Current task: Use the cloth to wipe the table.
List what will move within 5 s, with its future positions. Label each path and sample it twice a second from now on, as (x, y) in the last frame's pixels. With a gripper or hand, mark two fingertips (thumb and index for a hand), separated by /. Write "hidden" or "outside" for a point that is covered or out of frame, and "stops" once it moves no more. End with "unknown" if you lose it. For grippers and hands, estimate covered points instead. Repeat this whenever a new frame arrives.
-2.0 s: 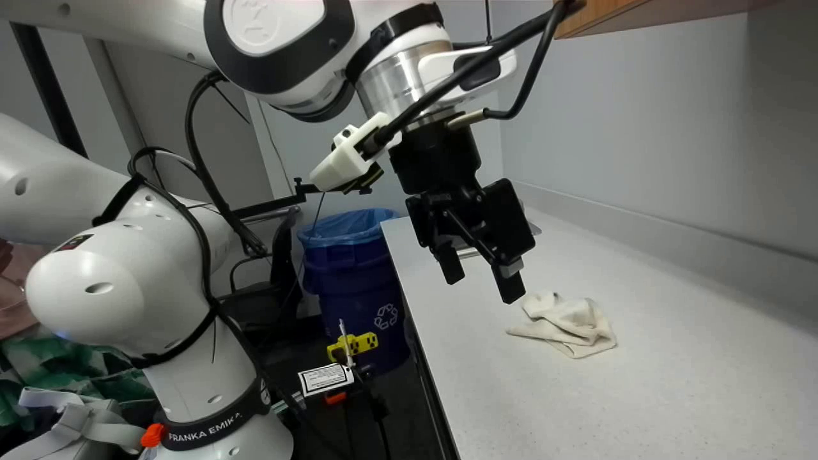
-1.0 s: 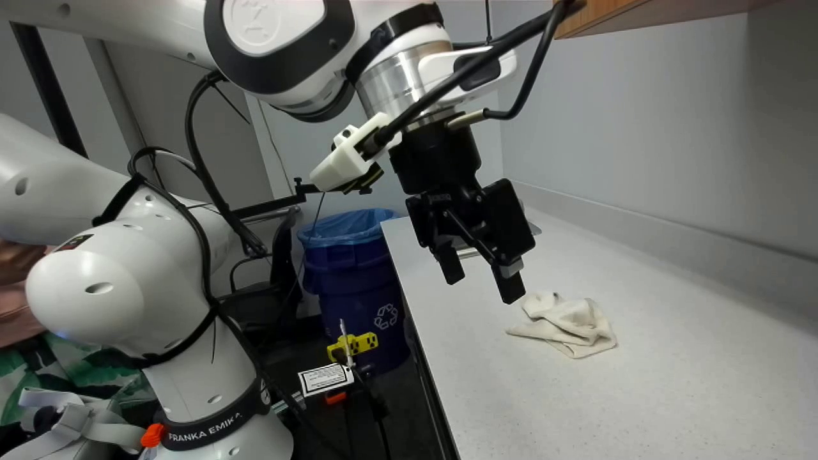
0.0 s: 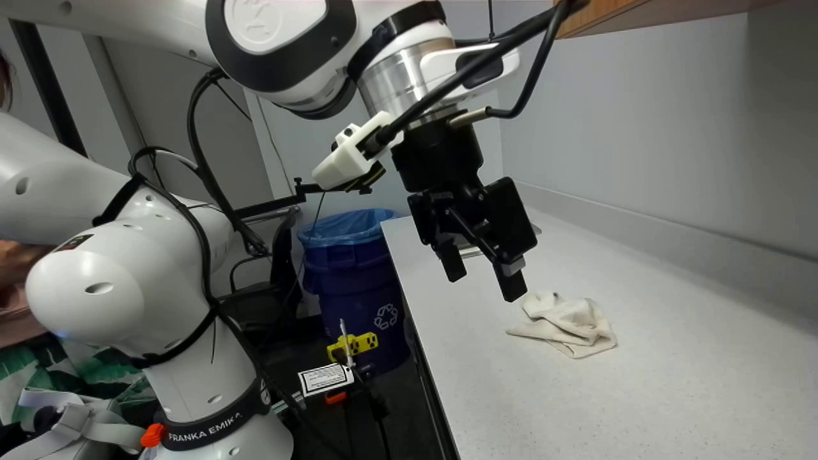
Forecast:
human hand: outside outside outside (61, 226)/(77, 234) outside outside outside (79, 254)/(93, 266) outside outside outside
gripper: (515, 295)/(461, 280) (513, 296)/(459, 279) (575, 242)/(513, 236) (578, 242)/(516, 236) (565, 250)/(507, 243) (542, 253)/(493, 245) (537, 259)/(491, 252) (538, 262)/(493, 254) (553, 276)/(512, 264) (568, 295)/(531, 280) (582, 321)/(546, 302)

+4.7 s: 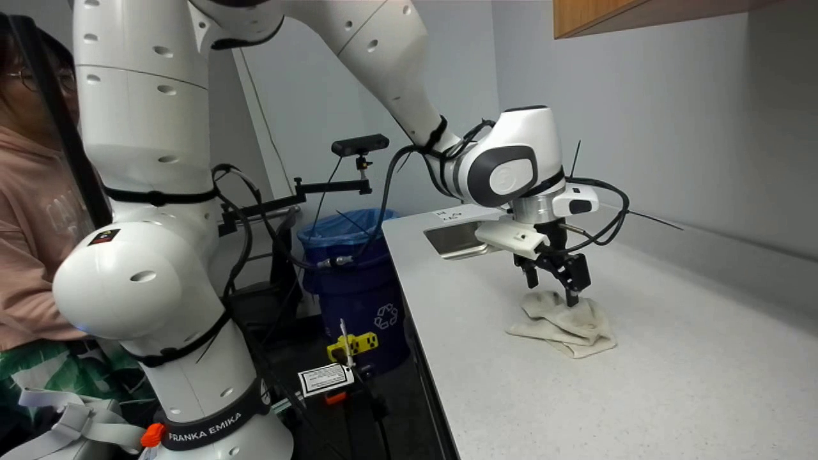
off-white cloth: (566, 325) (566, 325) (560, 322) (545, 311) (503, 288) (466, 278) (483, 285) (552, 285) (575, 280) (548, 290) (496, 304)
gripper: (572, 303)/(535, 287) (584, 328)/(549, 307) (572, 328)/(551, 314) (550, 312)/(545, 309) (508, 288)/(505, 287) (469, 279)/(466, 278) (486, 287)/(482, 286) (557, 282)/(553, 282) (579, 278)/(575, 278) (563, 288)/(559, 288) (499, 305)/(496, 303)

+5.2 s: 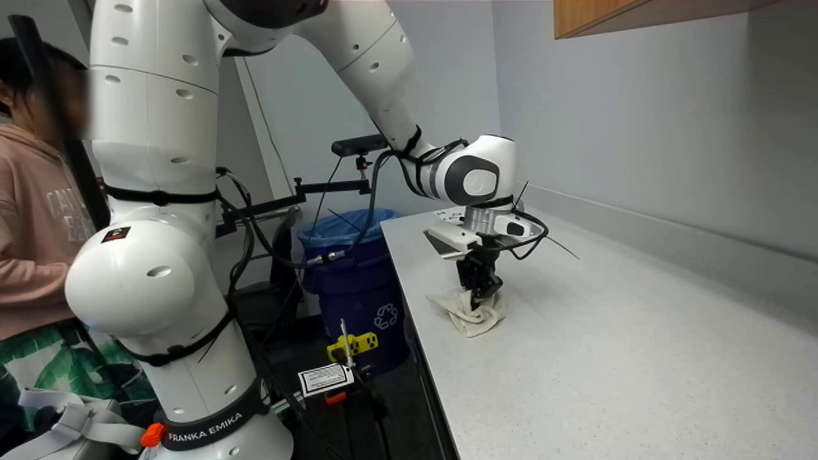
off-white cloth: (470, 310) (464, 315) (500, 301) (543, 282) (550, 284) (554, 287) (534, 296) (509, 307) (492, 314) (532, 296) (556, 283)
human hand: outside outside outside (258, 244)/(272, 249) outside outside outside outside outside (244, 252)/(259, 256) (229, 266)/(240, 271)
gripper: (474, 311)/(472, 309) (466, 317)/(464, 315) (505, 305)/(503, 303) (546, 279)/(542, 278) (572, 275)/(568, 275) (566, 284)/(563, 284) (524, 303)/(521, 302) (480, 322)/(477, 320) (493, 308)/(490, 306) (532, 292)/(528, 291) (564, 280)/(561, 279)

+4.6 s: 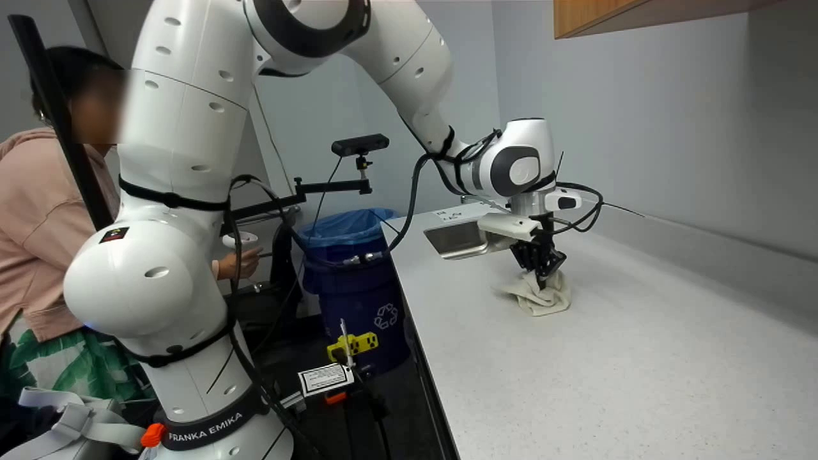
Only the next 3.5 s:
off-white cloth: (539, 293) (560, 281) (538, 288) (519, 303) (509, 318) stops
human hand: (244, 252)/(259, 256) (225, 270)/(235, 275) outside outside outside (69, 250)/(84, 261) (55, 237)/(70, 248) (41, 223)/(55, 236)
gripper: (541, 289)/(538, 287) (565, 281)/(561, 280) (551, 285)/(548, 284) (508, 305)/(505, 304) (517, 308)/(512, 304) (530, 286)/(506, 272) (535, 258)/(499, 243) (537, 227)/(496, 216)

